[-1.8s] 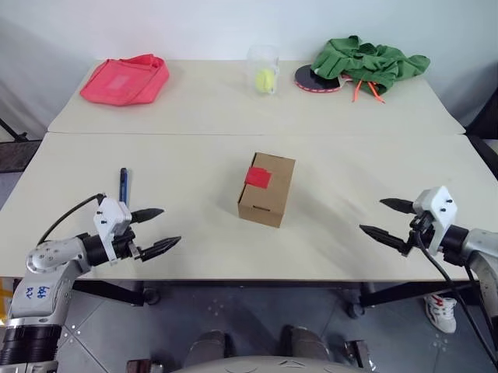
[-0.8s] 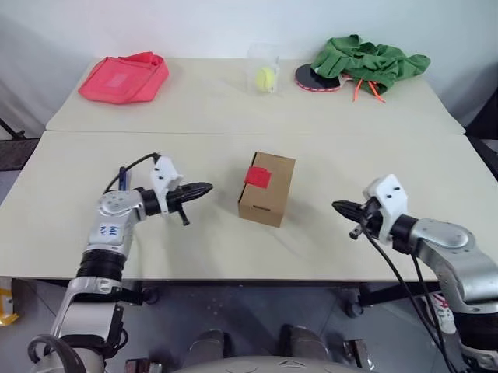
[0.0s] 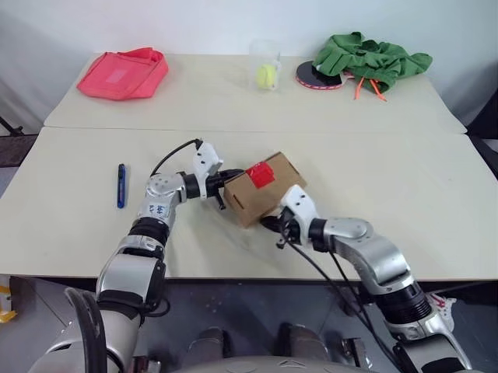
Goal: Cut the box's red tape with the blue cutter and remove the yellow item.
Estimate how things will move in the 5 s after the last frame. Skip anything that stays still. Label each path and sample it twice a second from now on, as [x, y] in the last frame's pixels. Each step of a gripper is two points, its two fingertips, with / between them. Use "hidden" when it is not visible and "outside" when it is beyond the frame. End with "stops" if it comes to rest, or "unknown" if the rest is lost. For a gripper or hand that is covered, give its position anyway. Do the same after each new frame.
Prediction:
cardboard box with red tape: [264, 189] [265, 193] [264, 193] [264, 192] [262, 193] [259, 195] [263, 195] [270, 193] [276, 192] stops
left gripper: [244, 171]/[244, 173] [236, 180]/[236, 183] [216, 195]/[216, 197] [220, 198]/[220, 200] [228, 187]/[228, 189] [230, 175]/[230, 178] [239, 170]/[239, 172] [244, 170]/[244, 173] [249, 171]/[249, 174] [241, 172]/[241, 174] [208, 159]/[208, 160]
right gripper: [260, 220]/[260, 222] [273, 204]/[273, 207] [303, 178]/[303, 181] [304, 177]/[304, 179] [296, 197]/[296, 199] [287, 213]/[287, 216] [288, 217]/[288, 220] [295, 215]/[295, 217] [303, 213]/[303, 215] [306, 212]/[306, 214] [329, 199]/[329, 202]

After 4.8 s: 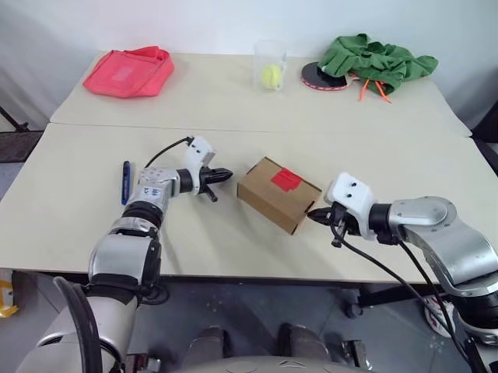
blue cutter: [127, 183] [126, 183] [122, 185] [126, 184] [134, 186] [147, 190] [169, 200] [219, 235] [226, 249] stops
left gripper: [233, 173]/[233, 174] [176, 155]/[185, 160] [124, 163]/[156, 176] [112, 187]/[141, 191] [121, 195]/[142, 197] [137, 200]/[148, 202] [160, 209]/[163, 213] [206, 236]/[205, 239] [214, 245]/[213, 248] [218, 245]/[216, 248] [219, 246]/[218, 249]
right gripper: [307, 213]/[307, 215] [344, 190]/[341, 200] [353, 182]/[345, 214] [346, 170]/[339, 204] [347, 165]/[339, 200] [350, 160]/[342, 197] [350, 161]/[342, 199] [336, 182]/[328, 223] [302, 219]/[297, 263] [271, 248]/[272, 268] [255, 245]/[257, 249]

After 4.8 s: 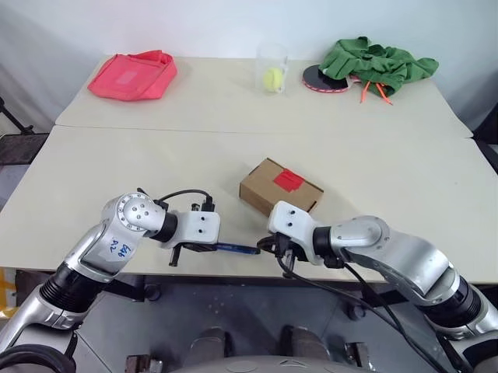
cardboard box with red tape: [281, 195] [281, 195] [281, 195] [279, 194] [279, 194] [274, 194] stops
blue cutter: [230, 248] [230, 247] [230, 248] [229, 249] [228, 249] [225, 252] [224, 253] [223, 254] [221, 259] [219, 261] [219, 254]
left gripper: [219, 246]/[217, 249] [220, 246]/[218, 249] [220, 246]/[218, 249] [219, 246]/[217, 250] [217, 247]/[216, 251] [214, 250]/[212, 253] [213, 251]/[211, 254] [213, 252]/[211, 255] [209, 256]/[208, 259] [208, 258]/[206, 261] [207, 252]/[206, 255]
right gripper: [256, 244]/[259, 248] [253, 247]/[255, 250] [250, 247]/[251, 250] [238, 250]/[239, 253] [231, 251]/[231, 253] [243, 245]/[243, 248] [244, 246]/[245, 248] [240, 250]/[241, 252] [237, 255]/[237, 257] [232, 257]/[232, 260] [236, 244]/[235, 252]

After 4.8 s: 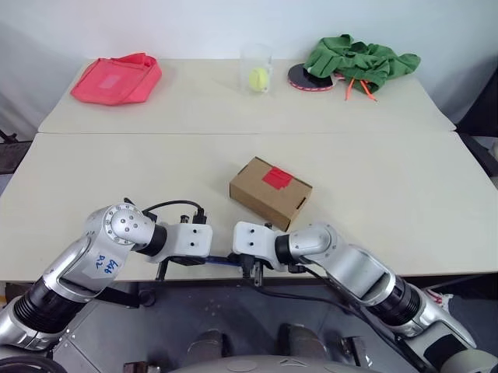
blue cutter: [219, 260] [218, 244] [216, 228] [222, 182] [244, 155] [248, 147] [245, 144] [246, 145] [248, 142] stops
left gripper: [208, 258]/[206, 261] [206, 243]/[205, 246] [204, 228]/[204, 232] [208, 183]/[209, 189] [232, 152]/[233, 161] [242, 143]/[243, 152] [241, 140]/[241, 149] [241, 140]/[241, 149] [243, 137]/[243, 145] stops
right gripper: [226, 256]/[227, 259] [251, 226]/[246, 242] [275, 196]/[265, 225] [306, 161]/[290, 194] [298, 129]/[278, 151] [297, 124]/[274, 143] [302, 119]/[278, 133] [277, 122]/[254, 129] [253, 133]/[242, 136] [246, 137]/[242, 140] [246, 138]/[244, 140]

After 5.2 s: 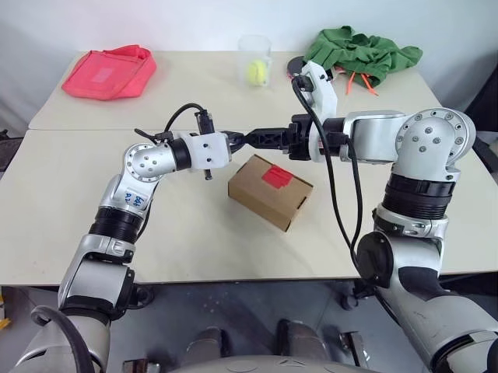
blue cutter: [250, 140] [254, 142] [258, 146] [270, 143] [303, 120] [312, 127] [321, 134] [319, 147] [313, 149] [308, 152] [307, 154]
left gripper: [245, 136]/[245, 143] [243, 139]/[244, 147] [237, 151]/[240, 176] [212, 130]/[226, 165] [223, 141]/[233, 172] [238, 152]/[245, 174] [254, 162]/[258, 177] [255, 177]/[254, 181] [258, 181]/[257, 184] stops
right gripper: [246, 138]/[244, 140] [253, 141]/[250, 144] [265, 141]/[263, 145] [278, 138]/[276, 141] [314, 116]/[312, 120] [323, 124]/[320, 128] [331, 131]/[328, 137] [328, 144]/[324, 150] [320, 147]/[317, 152] [312, 149]/[310, 154] [311, 152]/[309, 157]

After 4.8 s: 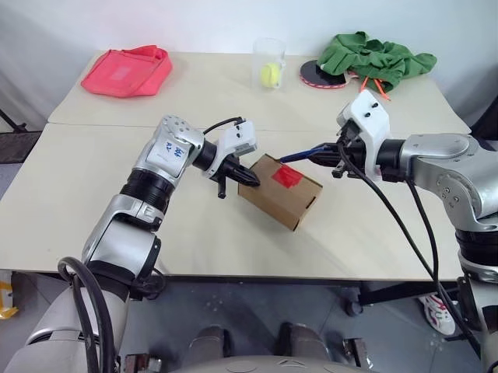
cardboard box with red tape: [279, 192] [281, 193] [282, 193] [283, 194] [284, 194] [286, 195] [287, 196] [289, 198] stops
blue cutter: [306, 154] [308, 155] [311, 156] [313, 157] [315, 159] [318, 159] [320, 161] [324, 165] [333, 173] [342, 178] [367, 167]
left gripper: [260, 183]/[259, 185] [261, 182]/[260, 184] [262, 182]/[261, 184] [263, 181]/[263, 184] [265, 182]/[264, 184] [266, 182]/[265, 185] [268, 182]/[267, 184] [270, 180]/[270, 182] stops
right gripper: [310, 152]/[307, 156] [313, 152]/[311, 157] [316, 153]/[314, 158] [319, 153]/[317, 159] [321, 155]/[319, 160] [324, 156]/[322, 162] [326, 157]/[324, 163] [330, 161]/[327, 167] [338, 169]/[335, 175] [349, 173]/[347, 179] [377, 161]/[375, 167]

